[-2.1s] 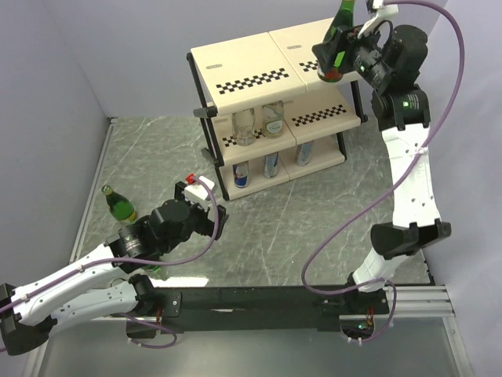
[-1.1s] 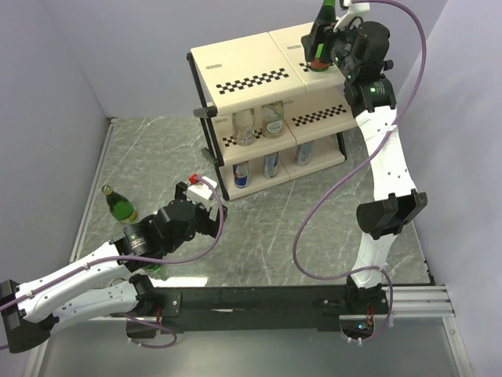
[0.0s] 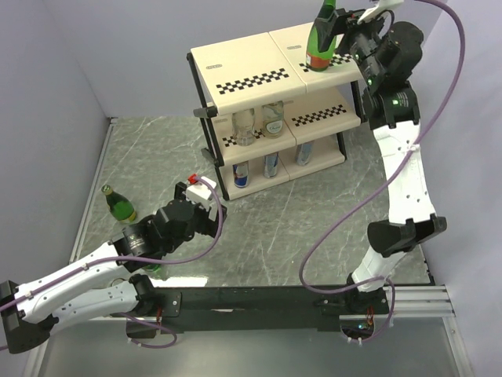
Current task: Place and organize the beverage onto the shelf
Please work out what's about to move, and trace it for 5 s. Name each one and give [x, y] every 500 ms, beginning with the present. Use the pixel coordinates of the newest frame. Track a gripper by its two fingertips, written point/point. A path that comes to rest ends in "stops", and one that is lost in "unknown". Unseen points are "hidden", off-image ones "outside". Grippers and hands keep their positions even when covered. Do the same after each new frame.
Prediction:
green bottle with yellow label: [119, 205] [119, 205] [119, 205] hidden [119, 205] [119, 205] [119, 205] [120, 205] [133, 205] [171, 203] [206, 221]
robot's left gripper: [199, 199]/[225, 214] [195, 197]/[222, 211] [158, 202]/[187, 201] [130, 196]/[163, 185] [108, 187]/[139, 172] [91, 199]/[115, 180] [96, 195]/[113, 182] [103, 192]/[110, 187] [119, 188]/[127, 183] [160, 187]/[168, 186] [198, 201]/[206, 202]
robot's right gripper: [317, 19]/[348, 11] [319, 63]/[350, 47] [293, 187]/[301, 169] [273, 217]/[276, 199] [273, 218]/[276, 199] [273, 219]/[275, 200] [273, 220]/[275, 201] [273, 221]/[275, 202] [273, 222]/[274, 203] [272, 236]/[272, 212] [254, 243]/[254, 217]

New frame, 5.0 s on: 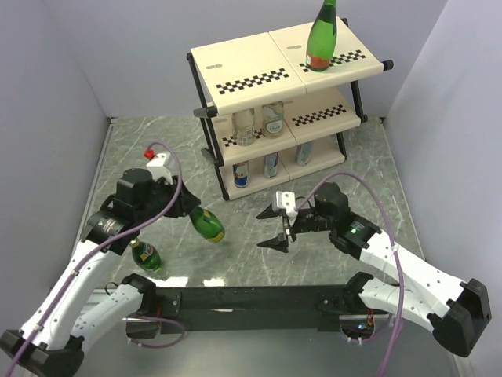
green bottle with yellow label: [203, 221] [247, 214] [254, 210] [260, 207] [267, 205] [272, 210] [283, 204] [301, 177] [308, 122] [299, 58] [293, 46]
robot's left gripper: [192, 200]/[200, 201] [239, 190]/[247, 192] [257, 180]/[265, 183] [265, 175]/[273, 178] [263, 178]/[272, 181] [266, 163]/[284, 170] [244, 147]/[269, 158] [219, 171]/[244, 186] [201, 197]/[227, 211] [197, 197]/[223, 210] [193, 198]/[220, 211]
robot's right gripper: [256, 243]/[256, 218] [246, 222]/[257, 197] [247, 211]/[262, 188] [247, 212]/[261, 189] [247, 212]/[258, 193] [255, 216]/[265, 196] [264, 215]/[274, 196] [283, 187]/[296, 169] [287, 128]/[305, 111] [278, 66]/[300, 53] [269, 46]/[292, 36]

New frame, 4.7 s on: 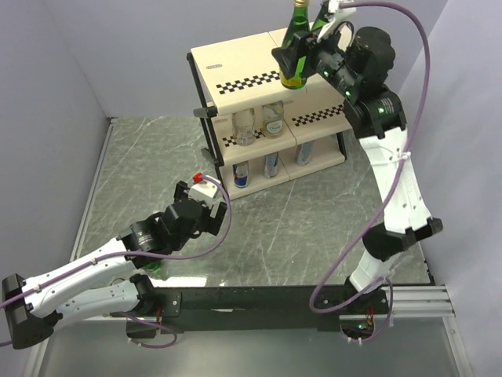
robot's left gripper: [195, 198]/[221, 211] [193, 198]/[219, 211] [193, 198]/[219, 211] [193, 198]/[219, 211] [193, 199]/[219, 212] [193, 199]/[219, 212] [191, 198]/[218, 211] [181, 189]/[212, 196] [159, 208]/[190, 200] [149, 214]/[179, 201] [140, 189]/[171, 180]
robot's right gripper: [273, 49]/[297, 38] [267, 47]/[290, 38] [269, 40]/[292, 32] [269, 40]/[293, 32] [270, 28]/[298, 19] [274, 19]/[305, 9] [289, 8]/outside [295, 104]/[320, 76] [274, 205]/[281, 180] [267, 224]/[271, 200] [242, 260]/[236, 235]

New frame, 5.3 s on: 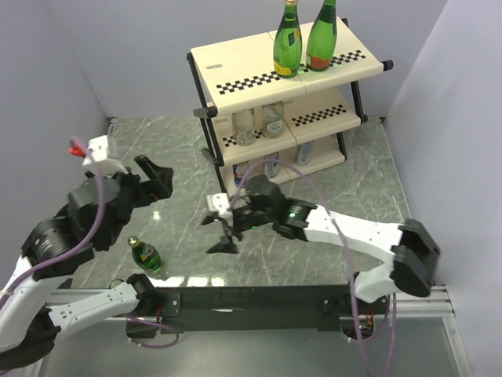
green bottle with red and yellow labels: [145, 254] [145, 254] [145, 254] [145, 254] [147, 256] [186, 249] [249, 225] [290, 213] [287, 204] stops
robot's left gripper: [139, 176]/[170, 169] [111, 167]/[137, 159] [109, 171]/[136, 164] [110, 173]/[136, 168] [111, 175]/[137, 170] [122, 174]/[149, 174] [183, 175]/[209, 184] [245, 189]/[261, 208] [267, 197]/[277, 219] [280, 194]/[290, 216] [285, 189]/[297, 212]
robot's right gripper: [205, 251]/[200, 225] [157, 245]/[158, 221] [141, 259]/[140, 236] [128, 256]/[129, 236] [129, 249]/[130, 241] [169, 248]/[169, 239] [243, 219]/[245, 211] [282, 198]/[286, 191] [283, 183]/[287, 175] [281, 180]/[285, 174] [280, 179]/[285, 173]

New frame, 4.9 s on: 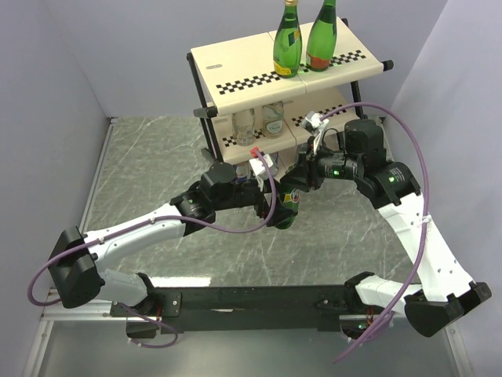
green bottle with red and yellow labels: [288, 204] [287, 200] [288, 198] [289, 196] [289, 195] [288, 194] [288, 193] [289, 193] [286, 195] [280, 198] [273, 189]
robot's left gripper: [285, 189]/[297, 212] [285, 185]/[299, 206] [287, 186]/[302, 205] [291, 184]/[306, 204] [290, 184]/[304, 204] [290, 182]/[303, 202] [290, 182]/[303, 202] [290, 183]/[304, 203] [292, 185]/[304, 202] [283, 195]/[295, 211] [270, 193]/[283, 209]
robot's right gripper: [280, 179]/[285, 173] [281, 175]/[286, 169] [284, 172]/[289, 165] [285, 171]/[290, 165] [285, 168]/[290, 162] [285, 168]/[290, 163] [286, 168]/[291, 162] [287, 167]/[293, 162] [288, 167]/[294, 162] [287, 163]/[304, 147] [317, 160]/[339, 147]

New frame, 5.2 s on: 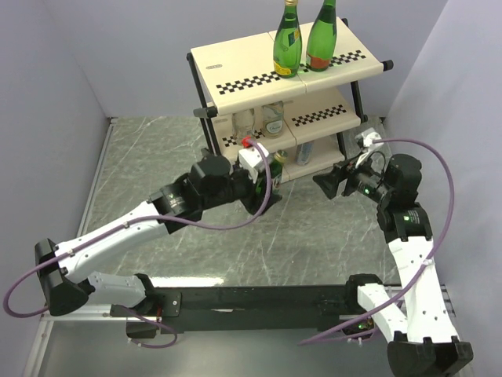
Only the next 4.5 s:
green bottle with red and yellow labels: [270, 181] [271, 113] [258, 79] [241, 54] [244, 54] stops
robot's left gripper: [266, 178]/[281, 196] [268, 115]/[288, 130] [252, 63]/[275, 75] [236, 53]/[259, 60] [239, 53]/[262, 59] [239, 41]/[267, 48] [236, 33]/[267, 42] [197, 67]/[229, 79] [154, 162]/[184, 166] [148, 182]/[178, 182]
robot's right gripper: [314, 176]/[333, 164] [308, 183]/[324, 169] [307, 186]/[322, 171] [305, 188]/[320, 173] [305, 188]/[319, 173] [305, 188]/[319, 173] [306, 188]/[320, 173] [312, 181]/[330, 168] [341, 159]/[368, 159] [365, 163]/[395, 172]

